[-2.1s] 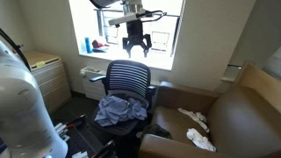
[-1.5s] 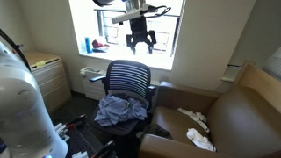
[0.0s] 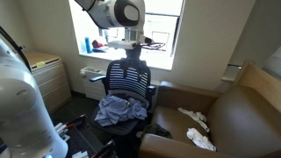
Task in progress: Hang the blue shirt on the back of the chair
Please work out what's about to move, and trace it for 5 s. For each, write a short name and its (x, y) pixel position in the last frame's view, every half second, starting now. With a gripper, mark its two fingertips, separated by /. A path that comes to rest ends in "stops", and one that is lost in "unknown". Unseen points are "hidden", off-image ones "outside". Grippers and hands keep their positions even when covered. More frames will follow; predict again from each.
gripper: (140, 81)/(127, 78) (149, 82)/(135, 82) (131, 91)/(119, 89) (118, 95)/(107, 93) (122, 100)/(113, 98) (114, 101)/(106, 100) (115, 103)/(108, 101) (115, 105)/(108, 102) (116, 106)/(110, 103) (115, 108)/(110, 106) (112, 109)/(111, 109)

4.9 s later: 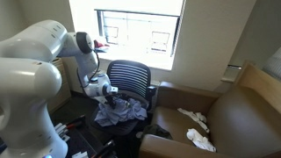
blue shirt: (119, 111) (119, 110) (120, 109) (120, 102) (120, 96) (120, 86) (117, 68) (117, 57) (121, 52) (125, 47) (126, 42)
gripper: (114, 108)/(112, 107) (108, 110)/(108, 110) (118, 95)/(118, 95) (125, 68)/(125, 68) (118, 63)/(118, 63) (114, 67)/(114, 66) (118, 39)/(118, 39) (117, 23)/(117, 23) (119, 9)/(119, 9) (126, 7)/(126, 7) (125, 7)/(125, 7)

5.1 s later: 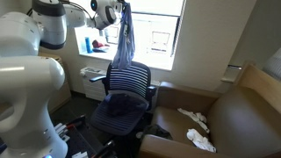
blue shirt: (125, 41) (140, 38) (144, 34) (152, 36) (157, 40) (146, 42) (150, 42) (148, 35) (144, 41) (136, 59) (136, 66)
gripper: (127, 4)/(127, 4) outside outside outside outside outside outside outside outside (138, 26)/(138, 26) (141, 41)/(142, 41)

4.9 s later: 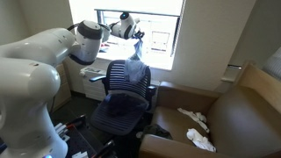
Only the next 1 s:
blue shirt: (136, 65) (136, 66) (135, 71)

